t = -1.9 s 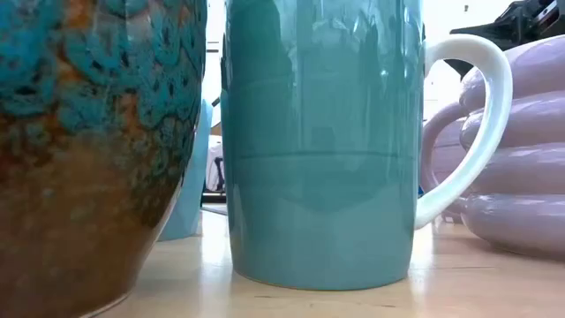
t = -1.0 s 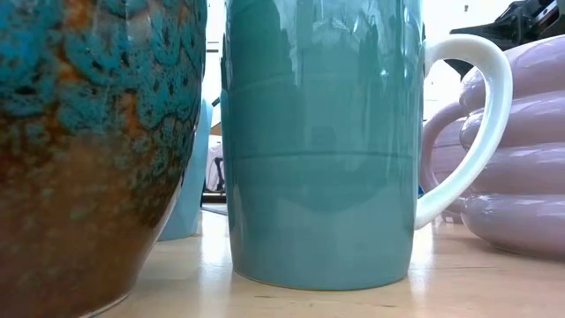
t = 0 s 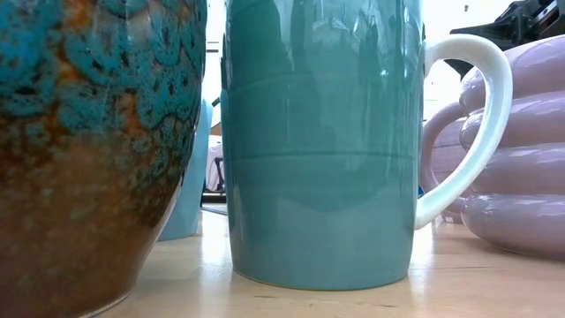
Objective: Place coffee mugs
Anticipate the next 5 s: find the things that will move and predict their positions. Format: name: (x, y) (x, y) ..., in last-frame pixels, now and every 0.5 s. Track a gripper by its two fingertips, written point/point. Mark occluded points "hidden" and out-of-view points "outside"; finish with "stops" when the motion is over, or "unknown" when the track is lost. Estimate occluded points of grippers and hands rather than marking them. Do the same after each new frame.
black robot gripper: (450, 32)/(440, 57) (450, 32)/(440, 57) (441, 32)/(438, 55) (437, 27)/(440, 52) (428, 42)/(437, 60) (467, 61)/(484, 68) (499, 75)/(521, 75) outside outside outside outside

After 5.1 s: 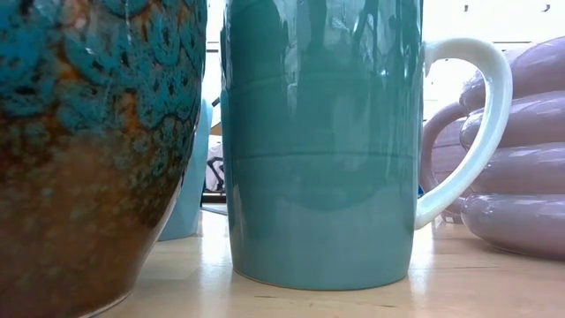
black robot gripper: outside outside outside (497, 98)/(516, 98) (437, 66)/(449, 68) (389, 72)/(402, 72) outside outside outside outside outside

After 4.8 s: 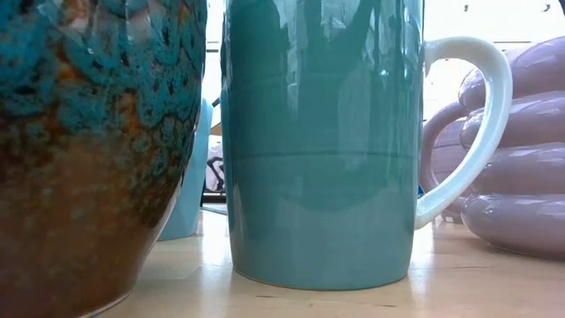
black robot gripper: outside outside outside outside outside outside (365, 60)/(404, 60) (378, 73)/(418, 73) (395, 85)/(438, 85) (430, 101)/(471, 102) (465, 118)/(505, 118)

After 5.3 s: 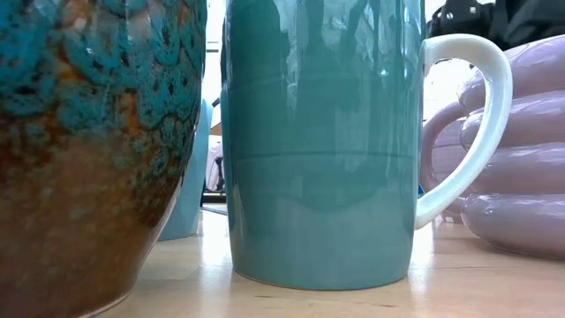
pink mug: (472, 168) (477, 164) (476, 153) (460, 123) (424, 93) (410, 93) (394, 101) (389, 105) stops
black robot gripper: (486, 128)/(525, 128) (495, 132)/(516, 132) (494, 126)/(507, 126) (474, 98)/(487, 98) (441, 72)/(453, 73) (418, 76)/(430, 78) (400, 82)/(412, 84) (393, 85)/(405, 87) (391, 87)/(403, 89) (386, 87)/(404, 88) (379, 85)/(407, 86)

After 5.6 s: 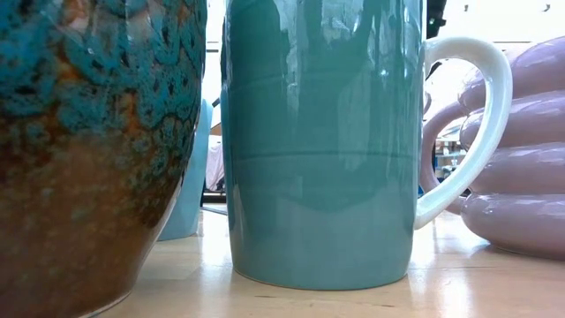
black robot gripper: (371, 84)/(411, 84) (371, 78)/(411, 78) (360, 62)/(402, 62) (347, 50)/(393, 50) (348, 55)/(398, 55) (349, 57)/(409, 57) (334, 56)/(417, 56) (318, 49)/(435, 47) (362, 40)/(493, 40) (447, 62)/(537, 59) (503, 78)/(562, 75)

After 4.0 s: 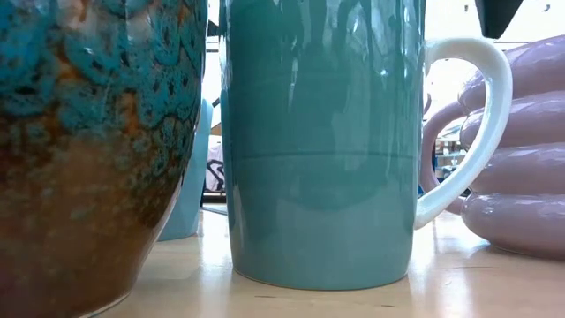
lilac ribbed mug: (532, 148) (532, 148) (528, 145) (519, 138) (509, 131) (475, 107) (424, 72) hidden hidden hidden hidden
black robot gripper: (362, 40)/(493, 40) (447, 62)/(537, 59) (503, 78)/(562, 75) (514, 86)/(558, 86) (526, 94)/(555, 96) (505, 81)/(523, 84) (438, 50)/(452, 52) (384, 53)/(397, 53) outside outside outside

